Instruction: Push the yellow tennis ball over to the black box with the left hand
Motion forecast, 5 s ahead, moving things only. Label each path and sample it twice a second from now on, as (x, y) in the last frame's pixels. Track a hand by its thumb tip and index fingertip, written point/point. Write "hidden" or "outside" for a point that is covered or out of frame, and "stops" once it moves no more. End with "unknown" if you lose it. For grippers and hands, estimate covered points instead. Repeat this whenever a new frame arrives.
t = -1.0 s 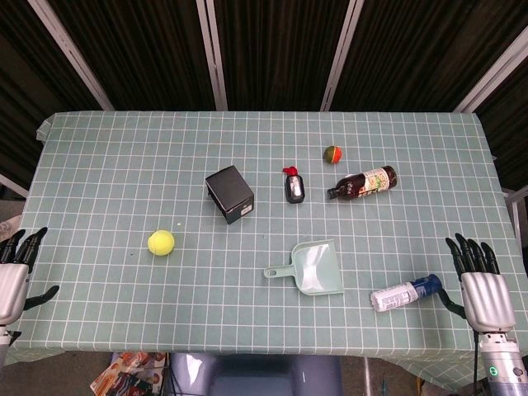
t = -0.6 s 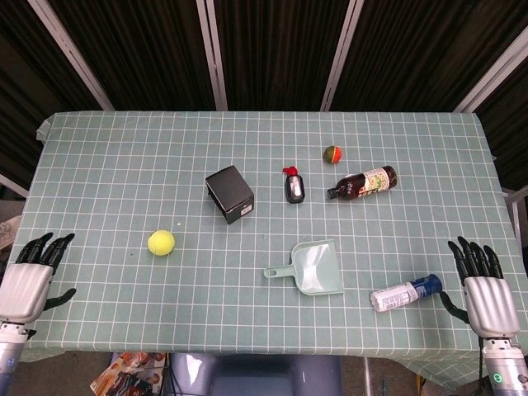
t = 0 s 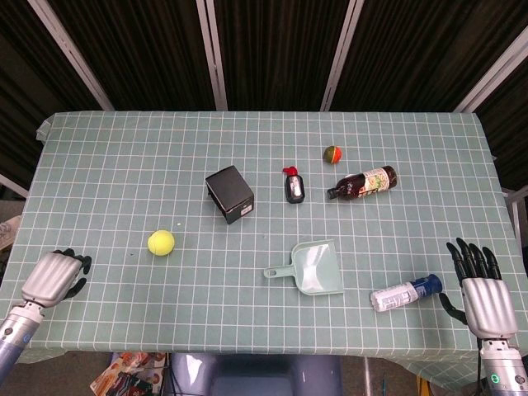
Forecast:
yellow tennis ball: (161, 243) (161, 243) (161, 243) (166, 238) (170, 231) (173, 224) (180, 215) (187, 210) (191, 204) (191, 199) (191, 199)
left robot hand: (84, 280)/(86, 271) (111, 271)/(113, 266) (130, 271)/(132, 266) (145, 266)/(146, 260) (154, 259)/(155, 253) (158, 250)/(159, 245) (166, 244)/(167, 238) (174, 238)/(175, 233) (179, 231)/(181, 226) (182, 232)/(185, 225) (171, 227)/(175, 220)
right robot hand: (441, 295)/(448, 243) (440, 294)/(449, 243) (443, 295)/(451, 243) (444, 295)/(453, 243) (445, 295)/(453, 244) (445, 295)/(455, 244) (448, 295)/(459, 243) (452, 295)/(463, 243) (456, 295)/(468, 243) stops

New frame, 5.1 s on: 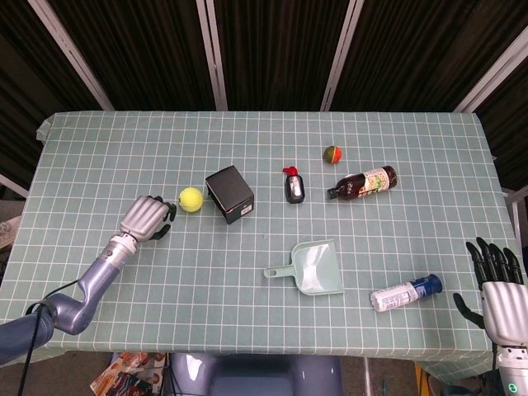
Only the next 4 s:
yellow tennis ball: (191, 200) (191, 200) (192, 199) (200, 198) (212, 202) hidden hidden hidden hidden
left robot hand: (168, 226)/(172, 219) (157, 217)/(159, 210) (169, 216)/(172, 208) (180, 215)/(183, 207) (191, 220)/(195, 212) (199, 225)/(210, 206) (202, 233)/(219, 206) (176, 254)/(194, 216) (134, 273)/(151, 226)
right robot hand: (455, 295)/(467, 243) (458, 294)/(472, 243) (462, 295)/(477, 243) (465, 297)/(482, 245) (465, 299)/(483, 247) (464, 301)/(480, 248) (462, 302)/(477, 249) (456, 301)/(469, 249) (450, 300)/(463, 248)

